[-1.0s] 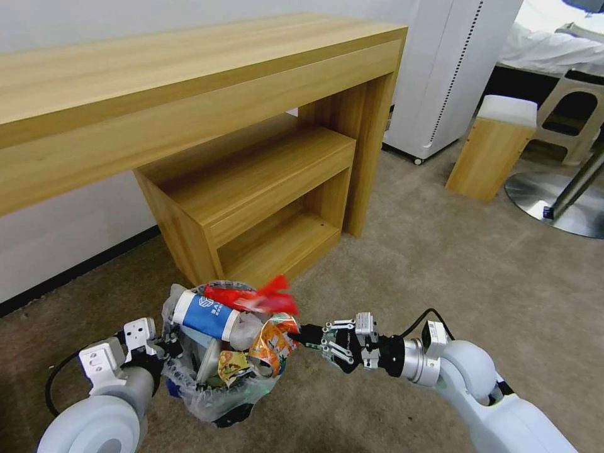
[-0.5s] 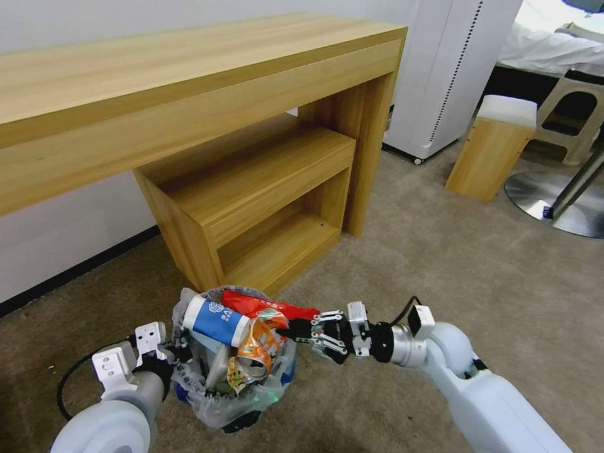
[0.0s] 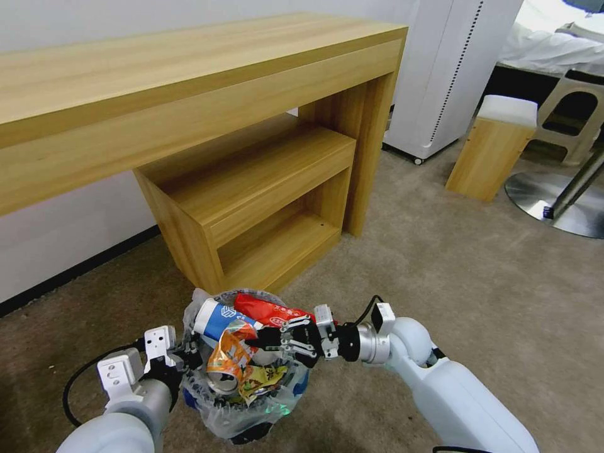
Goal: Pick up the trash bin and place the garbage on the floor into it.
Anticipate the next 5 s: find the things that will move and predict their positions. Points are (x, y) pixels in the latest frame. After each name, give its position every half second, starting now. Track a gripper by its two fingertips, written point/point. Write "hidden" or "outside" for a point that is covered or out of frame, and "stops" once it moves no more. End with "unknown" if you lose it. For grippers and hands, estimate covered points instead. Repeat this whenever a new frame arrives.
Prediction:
orange snack bag: (231, 357) (228, 364) (226, 371) (220, 370) (211, 364) (216, 366) (215, 372) (214, 377) stops
red wrapper: (276, 313) (275, 314) (274, 314) (269, 313) (262, 311) (265, 312) (267, 321) (269, 330) stops
blue and white paper cup: (226, 323) (227, 323) (228, 324) (222, 325) (210, 327) (215, 329) (219, 332) (222, 335) stops
yellow snack wrapper: (261, 381) (260, 381) (259, 380) (254, 376) (247, 368) (251, 369) (250, 375) (248, 382) stops
robot's left gripper: (198, 337)/(199, 337) (202, 338)/(203, 338) (200, 337)/(201, 337) (188, 339)/(189, 339) (189, 348)/(189, 348) (197, 353)/(197, 352) (195, 359)/(203, 354) (157, 336)/(192, 321) (124, 279)/(178, 276) (129, 277)/(182, 276) (109, 272)/(162, 265)
robot's right gripper: (249, 340)/(249, 343) (242, 340)/(241, 348) (251, 322)/(247, 358) (265, 287)/(260, 339) (338, 216)/(310, 240) (346, 218)/(316, 244) (346, 223)/(317, 250) (353, 228)/(320, 257) (461, 259)/(412, 267) (503, 278)/(451, 282) (492, 275)/(439, 280)

